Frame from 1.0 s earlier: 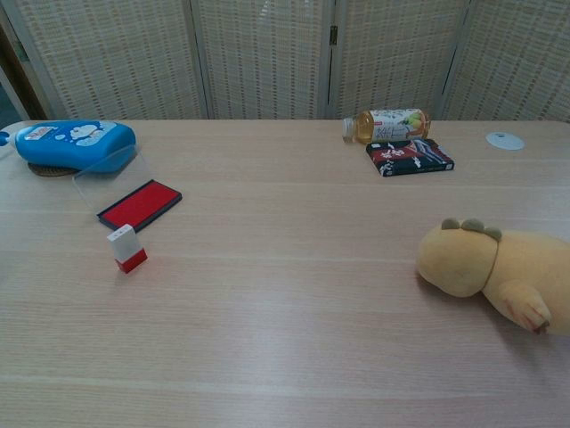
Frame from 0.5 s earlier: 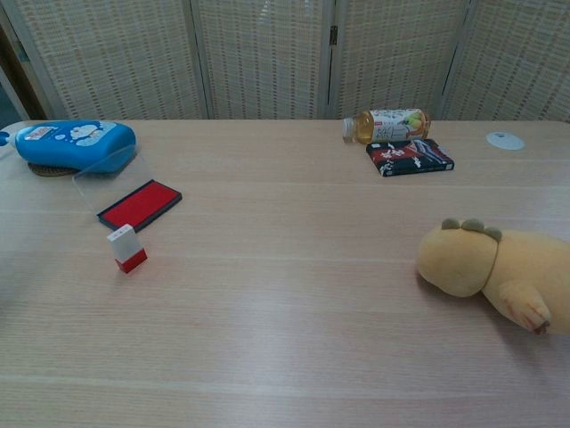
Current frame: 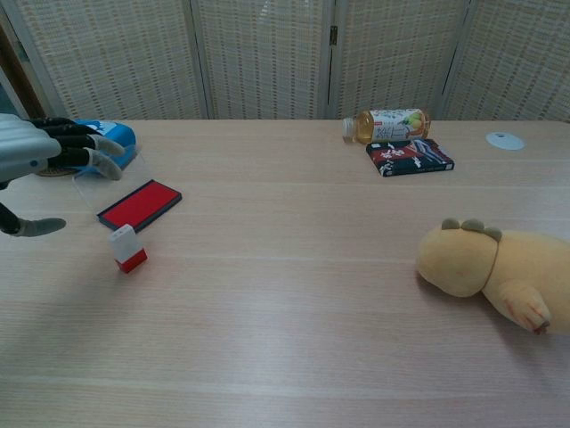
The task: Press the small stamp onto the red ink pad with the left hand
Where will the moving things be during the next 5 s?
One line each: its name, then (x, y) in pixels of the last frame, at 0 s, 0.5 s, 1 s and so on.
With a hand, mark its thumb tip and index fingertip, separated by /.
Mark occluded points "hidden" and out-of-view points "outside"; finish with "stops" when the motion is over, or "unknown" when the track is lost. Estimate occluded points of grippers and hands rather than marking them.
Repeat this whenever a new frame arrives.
small white and red stamp: (127, 249) (127, 249) (127, 249) (127, 249) (127, 249) (123, 253) (118, 256) (121, 247) (135, 224) (145, 209) (143, 192)
left robot hand: (65, 223)/(119, 177) (104, 228)/(153, 194) (95, 246)/(139, 213) (99, 255)/(136, 226) (104, 254)/(138, 229) (108, 255)/(133, 236) (105, 256)/(126, 239) (108, 248)/(128, 231) (123, 225)/(142, 209) (134, 207)/(154, 195) (132, 189)/(152, 179)

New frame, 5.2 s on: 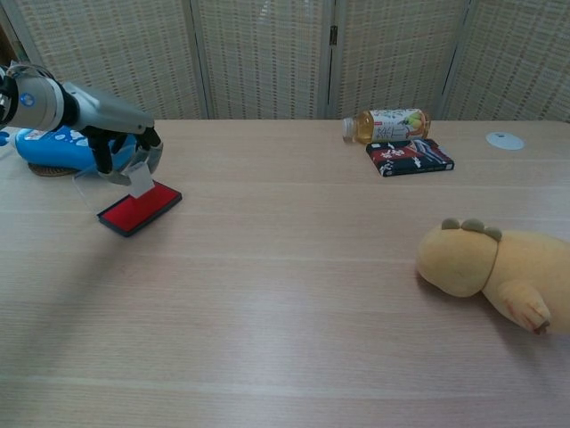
small white and red stamp: (142, 185) (139, 192) (137, 199) (139, 203) (138, 203) (134, 200) (106, 215) (90, 239) (88, 248) (94, 249) (96, 249)
left robot hand: (130, 182)/(150, 172) (128, 188)/(148, 179) (126, 195)/(145, 185) (128, 201)/(147, 190) (127, 200)/(146, 189) (121, 197)/(142, 186) (91, 216)/(113, 199) (76, 241)/(97, 223) (75, 249)/(96, 232) (72, 249)/(114, 212) (28, 195)/(74, 149)

